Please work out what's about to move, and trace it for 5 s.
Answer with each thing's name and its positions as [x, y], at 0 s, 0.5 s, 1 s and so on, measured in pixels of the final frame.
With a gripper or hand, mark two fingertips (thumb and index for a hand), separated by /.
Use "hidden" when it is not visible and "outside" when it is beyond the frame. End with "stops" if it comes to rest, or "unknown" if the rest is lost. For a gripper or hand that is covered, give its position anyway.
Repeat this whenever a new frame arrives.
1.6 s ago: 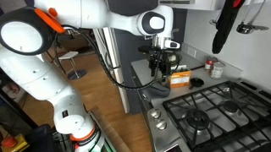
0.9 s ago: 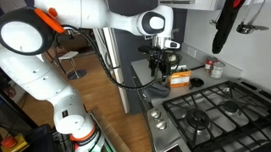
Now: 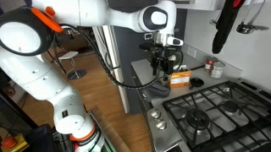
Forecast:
gripper: [166, 81]/[155, 76] [174, 77]/[163, 72] [174, 77]/[163, 72] [163, 71]/[152, 68] [154, 70]/[142, 68] [154, 70]/[142, 69] [153, 75]/[141, 75] [147, 81]/[136, 82] [145, 80]/[134, 82] [139, 78]/[129, 81] [133, 81]/[124, 85]

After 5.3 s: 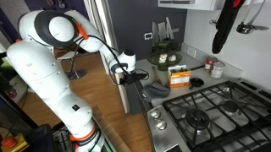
gripper: [133, 82]/[124, 86] [134, 84]/[125, 88] [136, 87]/[127, 91] [138, 88]/[129, 92] [138, 90]/[129, 93] [139, 90]/[129, 93] [138, 90]/[129, 92] [136, 91]/[126, 93] [131, 92]/[121, 94] [131, 92]/[121, 95] [134, 92]/[124, 95]

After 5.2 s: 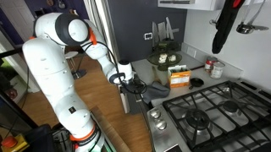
dark gray cutlery drawer: [142, 96] [142, 96] [142, 96] [141, 96] [141, 96] [141, 96] [140, 96] [138, 96] [136, 97] stops
gripper: [134, 92]/[125, 95] [135, 91]/[125, 94] [135, 91]/[125, 94] [134, 91]/[124, 94] [131, 92]/[122, 94] [133, 92]/[124, 93] [132, 92]/[122, 93] [129, 93]/[119, 93] [126, 94]/[117, 94] [124, 95]/[114, 95] [122, 95]/[112, 96]

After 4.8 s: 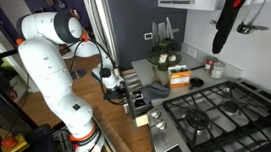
gripper: [123, 95]/[113, 96] [122, 95]/[112, 96] [121, 96]/[111, 96] [121, 95]/[111, 95] [119, 92]/[109, 94] [119, 85]/[110, 88] [121, 82]/[111, 84] [121, 81]/[112, 82] [127, 78]/[119, 77] [133, 79]/[126, 75] [138, 74]/[132, 70]

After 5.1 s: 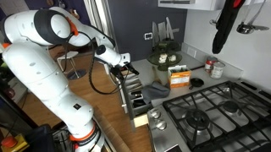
wooden spoon: [156, 77] [156, 77] [156, 77] [156, 77] [156, 77] [156, 77] [156, 78] [154, 79] [151, 79] [144, 82] [138, 85]
human hand: [14, 92]/[13, 97] [14, 92]/[13, 97] [15, 92]/[13, 97] [15, 92]/[13, 97] [15, 92]/[13, 97] [15, 92]/[13, 97] [15, 92]/[13, 97] [15, 92]/[13, 97] [15, 92]/[13, 97] [11, 86]/[9, 91] outside
gripper: [138, 74]/[132, 70] [141, 69]/[134, 66] [149, 72]/[141, 70] [154, 71]/[145, 70] [156, 73]/[148, 72] [159, 74]/[150, 72] [158, 78]/[152, 76] [156, 77]/[153, 76] [153, 75]/[150, 74] [147, 76]/[144, 75] [135, 78]/[133, 78]

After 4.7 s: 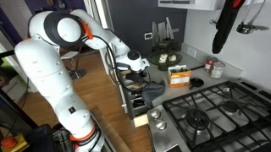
wooden spoon: [141, 84] [137, 85] [133, 87] stops
gripper: [141, 78]/[139, 77] [131, 79]/[129, 78] [126, 83]/[124, 82] [130, 82]/[128, 81] [131, 83]/[130, 82] [134, 84]/[132, 83] [138, 83]/[136, 82] [139, 83]/[137, 81] [138, 82]/[137, 80] [139, 84]/[136, 79] [140, 86]/[135, 79]

